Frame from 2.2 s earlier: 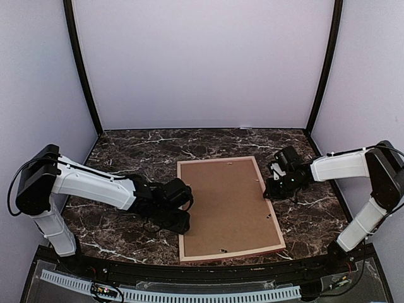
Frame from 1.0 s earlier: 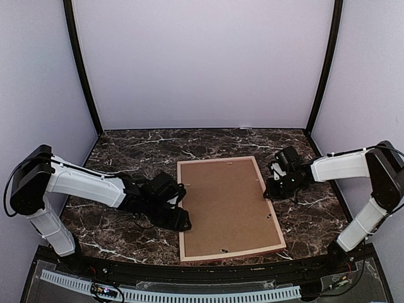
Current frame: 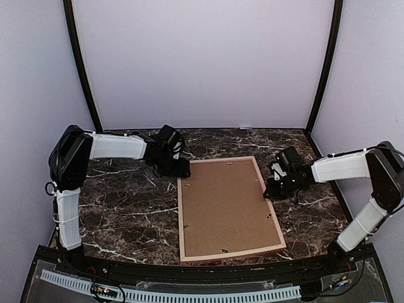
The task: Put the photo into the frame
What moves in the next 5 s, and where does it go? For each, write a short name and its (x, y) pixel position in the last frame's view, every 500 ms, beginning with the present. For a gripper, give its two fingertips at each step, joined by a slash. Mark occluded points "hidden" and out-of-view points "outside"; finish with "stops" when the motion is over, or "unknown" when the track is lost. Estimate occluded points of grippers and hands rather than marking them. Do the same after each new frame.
pink picture frame with brown backing: (226, 208) (225, 207) (225, 207) (225, 207) (225, 207) (225, 207) (225, 207) (224, 206) (211, 205) (207, 205) (207, 205)
robot's left gripper: (175, 174)/(190, 175) (175, 178)/(190, 180) (176, 180)/(190, 182) (176, 185)/(189, 187) (177, 185)/(186, 186) (177, 186)/(184, 187) (176, 187)/(188, 188) (171, 183)/(186, 185) (165, 157)/(180, 161) (169, 157)/(182, 165) (177, 159)/(184, 164)
robot's right gripper: (264, 196)/(268, 196) (264, 195)/(267, 195) (264, 195)/(267, 195) (264, 195)/(267, 195) (264, 195)/(267, 195) (264, 195)/(267, 195) (264, 195)/(267, 195) (262, 193)/(266, 193) (243, 186)/(248, 184) (230, 182)/(244, 177) (242, 188)/(256, 184)

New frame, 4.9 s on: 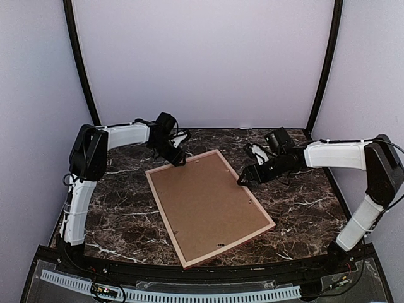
pink picture frame with brown backing: (207, 205) (208, 204) (204, 200) (215, 209) (220, 214) stops
robot's left gripper: (175, 158)/(185, 165) (178, 161)/(181, 163) (157, 171)/(161, 172) (157, 198)/(166, 198) (159, 219)/(173, 220) (155, 204)/(174, 207) (150, 194)/(169, 197) (157, 192)/(174, 196) (162, 195)/(174, 198) (163, 195)/(171, 197) (162, 198)/(171, 200)
robot's right gripper: (238, 183)/(252, 179) (248, 196)/(264, 193) (255, 194)/(275, 194) (259, 203)/(277, 205) (261, 194)/(279, 195) (266, 196)/(281, 197) (272, 199)/(280, 199) stops

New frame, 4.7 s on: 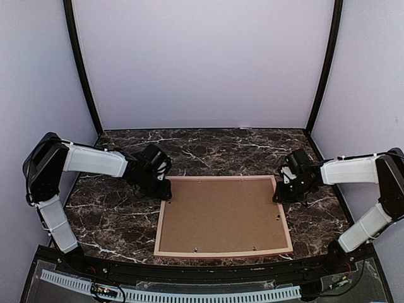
robot's left gripper: (163, 196)/(171, 198) (161, 200)/(170, 202) (160, 200)/(173, 203) (155, 208)/(165, 210) (159, 209)/(164, 209) stops
robot's right gripper: (273, 199)/(280, 200) (273, 199)/(279, 199) (272, 198)/(279, 199) (272, 198)/(279, 198) (270, 198)/(281, 198) (270, 198)/(286, 200) (272, 209)/(286, 211) (272, 212)/(283, 214) (275, 213)/(283, 214) (277, 214)/(283, 215) (274, 216)/(285, 218)

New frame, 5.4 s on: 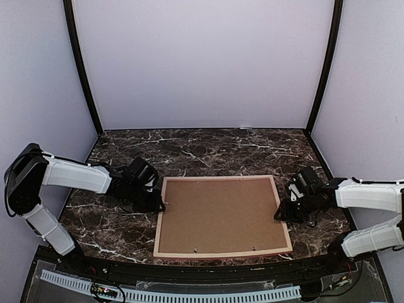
pink picture frame with brown backing: (221, 217) (220, 216) (220, 216) (220, 216) (220, 216) (220, 216) (220, 216) (220, 216) (215, 207) (207, 195) (202, 187)
robot's left gripper: (160, 210)/(165, 209) (160, 210)/(165, 209) (159, 210)/(165, 209) (159, 210)/(165, 209) (159, 210)/(165, 209) (160, 210)/(165, 209) (159, 210)/(165, 209) (160, 210)/(164, 209) (159, 208)/(164, 207) (153, 193)/(158, 193) (143, 176)/(153, 174)
robot's right gripper: (275, 217)/(284, 218) (276, 216)/(283, 218) (277, 216)/(283, 217) (273, 215)/(283, 216) (275, 215)/(283, 216) (276, 215)/(282, 216) (273, 214)/(284, 215) (274, 209)/(283, 211) (274, 206)/(280, 207) (263, 193)/(269, 194) (246, 181)/(259, 183)

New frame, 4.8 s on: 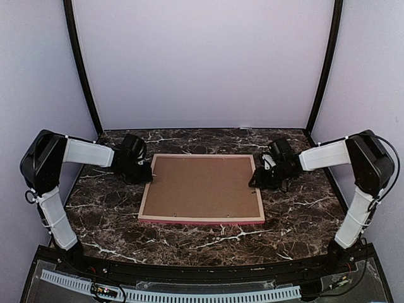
pink picture frame with brown backing: (202, 187) (202, 187) (202, 187) (202, 187) (202, 189) (202, 190) (205, 191) (207, 191) (213, 192) (211, 185) (213, 182)
robot's left gripper: (146, 180)/(151, 179) (135, 168)/(151, 165) (134, 167)/(152, 164) (135, 174)/(153, 171) (135, 177)/(153, 175) (140, 174)/(158, 175) (152, 175)/(169, 182) (155, 176)/(170, 184) (159, 176)/(174, 187) (170, 176)/(180, 201) (195, 181)/(196, 207)
robot's right gripper: (249, 185)/(259, 186) (248, 175)/(264, 175) (234, 210)/(249, 201) (229, 227)/(241, 215) (231, 227)/(237, 219) (229, 229)/(235, 222) (228, 229)/(232, 224) (229, 230)/(233, 225) (232, 232)/(235, 228) (232, 218)/(234, 215) (232, 209)/(234, 207)

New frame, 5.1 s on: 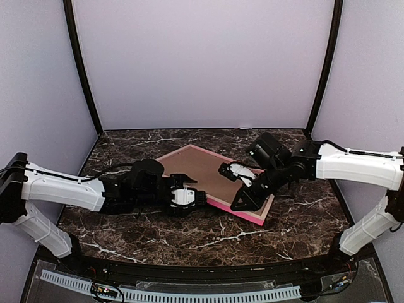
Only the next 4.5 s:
pink picture frame with brown backing: (213, 182) (213, 181) (213, 181) (213, 176) (202, 168) (197, 159) (187, 163) (190, 164) (193, 165) (194, 166)
robot's left gripper: (196, 182)/(196, 207) (199, 184)/(198, 200) (199, 186)/(198, 195) (202, 181)/(201, 189) (204, 162)/(204, 170) (199, 143)/(200, 151) (190, 143)/(191, 150) (193, 141)/(193, 148) (194, 143)/(194, 150) (193, 144)/(193, 152)
robot's right gripper: (232, 208)/(234, 206) (233, 207)/(235, 205) (233, 206)/(235, 204) (236, 190)/(242, 185) (260, 130)/(277, 125) (262, 134)/(281, 124) (243, 139)/(259, 121) (228, 153)/(239, 129) (231, 152)/(238, 137) (232, 153)/(236, 143)

